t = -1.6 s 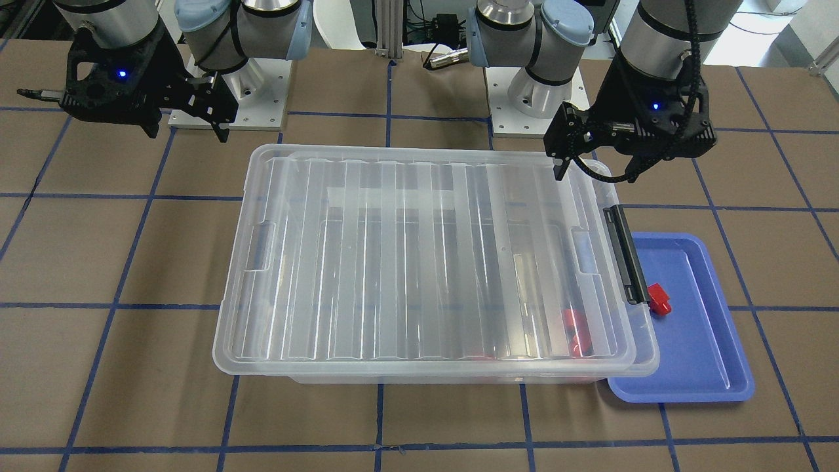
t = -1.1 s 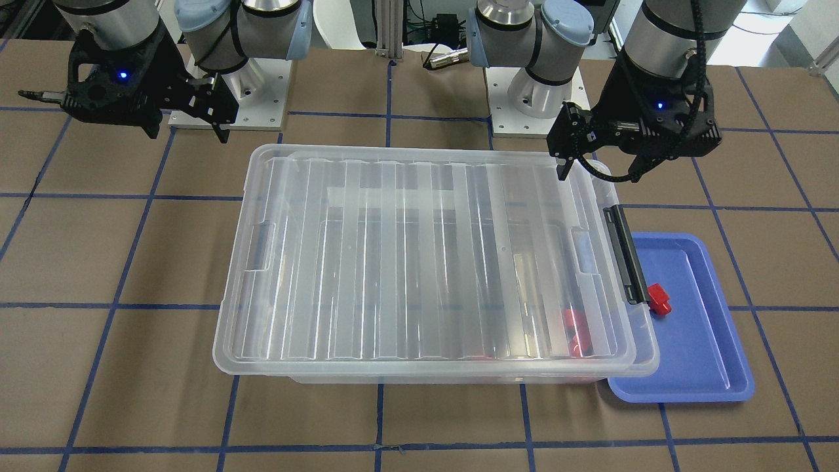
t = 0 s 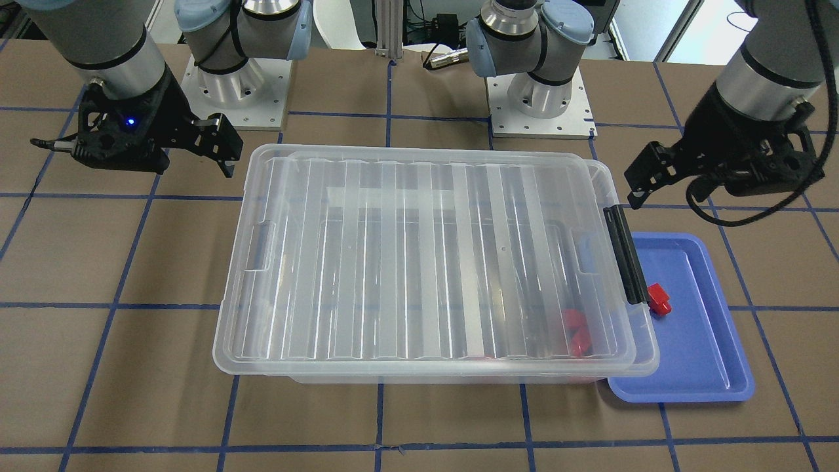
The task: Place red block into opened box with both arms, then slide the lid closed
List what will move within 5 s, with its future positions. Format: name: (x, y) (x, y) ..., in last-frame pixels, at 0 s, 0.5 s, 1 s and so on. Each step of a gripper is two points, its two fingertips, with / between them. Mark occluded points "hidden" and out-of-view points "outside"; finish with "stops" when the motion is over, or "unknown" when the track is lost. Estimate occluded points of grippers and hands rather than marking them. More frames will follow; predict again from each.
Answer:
red block: (659, 299) (659, 299) (659, 299) (659, 299) (659, 299) (659, 299) (659, 299) (667, 300) (678, 301) (676, 294) (646, 283)
clear plastic lid: (422, 260) (422, 260) (422, 260) (422, 260) (422, 260) (422, 260) (419, 260) (403, 260) (382, 260) (360, 259) (342, 258)
robot's left gripper: (691, 198)/(633, 205) (742, 245)/(696, 258) (721, 270)/(688, 286) (693, 282)/(662, 297) (682, 285)/(653, 300) (676, 287)/(647, 302) (670, 287)/(642, 303) (659, 292)/(642, 304) (668, 298)/(658, 305) (709, 288)/(697, 295) (709, 268)/(692, 273)
robot's right gripper: (228, 172)/(166, 168) (243, 205)/(183, 202) (256, 232)/(197, 231) (262, 237)/(206, 237) (261, 240)/(204, 239) (258, 244)/(202, 245) (249, 245)/(192, 247) (233, 248)/(176, 250) (203, 251)/(145, 252) (174, 253)/(115, 254) (147, 252)/(87, 255)

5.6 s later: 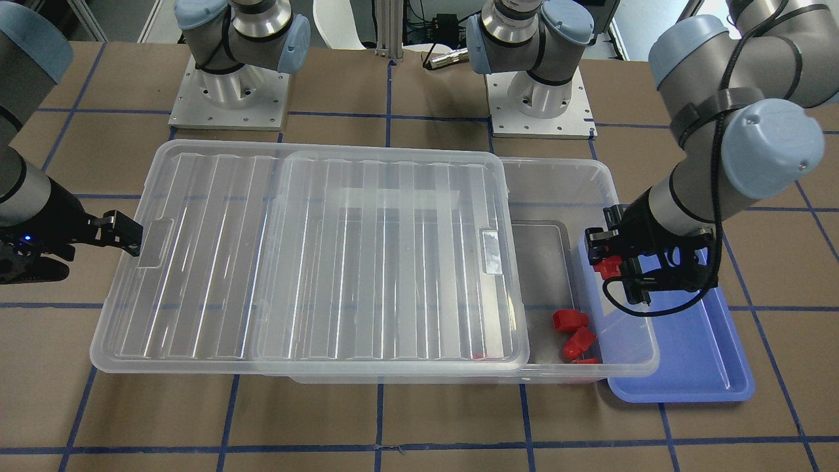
red block: (608, 267) (576, 264) (563, 266) (554, 269) (547, 272) (540, 276) stops
clear plastic lid: (319, 257) (316, 257) (305, 256) stops
robot's left gripper: (614, 259)/(594, 260) (581, 258)/(562, 257) (567, 259)/(549, 258) (554, 262)/(537, 261) (550, 265)/(533, 264) (549, 270)/(531, 269) (566, 273)/(529, 271) (606, 245)/(553, 242) (626, 173)/(565, 168) (622, 167)/(560, 161) (617, 162)/(556, 159)
robot's right gripper: (135, 250)/(74, 253) (133, 249)/(71, 254) (119, 248)/(59, 251) (116, 246)/(55, 248) (111, 233)/(49, 235) (107, 185)/(41, 186) (117, 152)/(50, 151) (123, 158)/(57, 158) (105, 186)/(39, 191) (84, 210)/(20, 217) (99, 228)/(38, 234)

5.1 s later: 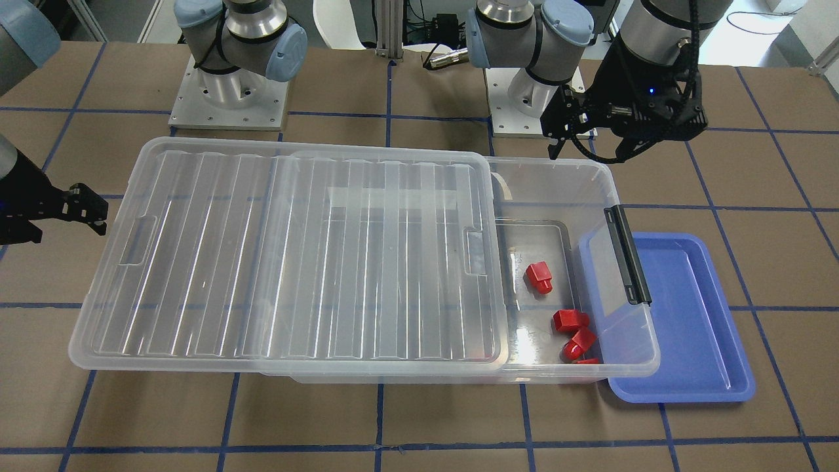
clear plastic lid: (300, 256) (309, 257) (327, 259) (351, 261) (379, 264) (396, 264) (406, 262) (417, 260) stops
robot's right gripper: (101, 230)/(41, 236) (116, 232)/(58, 237) (138, 235)/(81, 239) (170, 240)/(114, 241) (196, 242)/(141, 241) (212, 242)/(158, 241) (220, 242)/(167, 241) (230, 240)/(177, 240) (227, 238)/(172, 238) (210, 211)/(150, 209) (209, 145)/(147, 142)

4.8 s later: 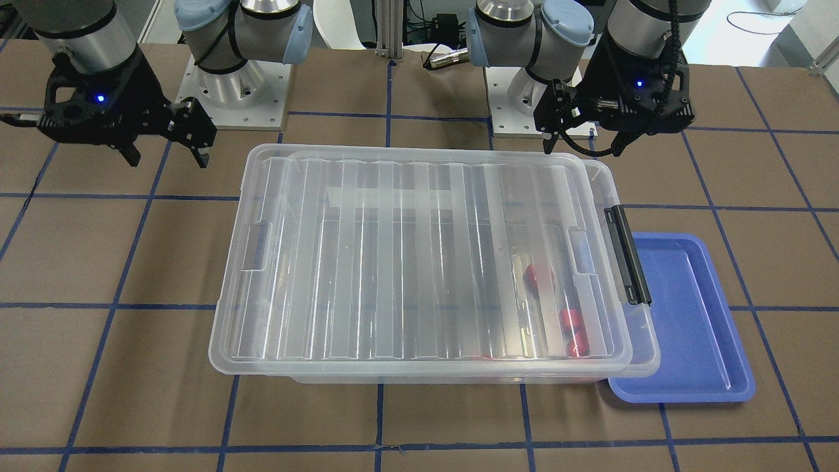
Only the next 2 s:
robot's right gripper: (204, 166)/(141, 164) (234, 137)/(173, 132) (248, 134)/(189, 129) stops

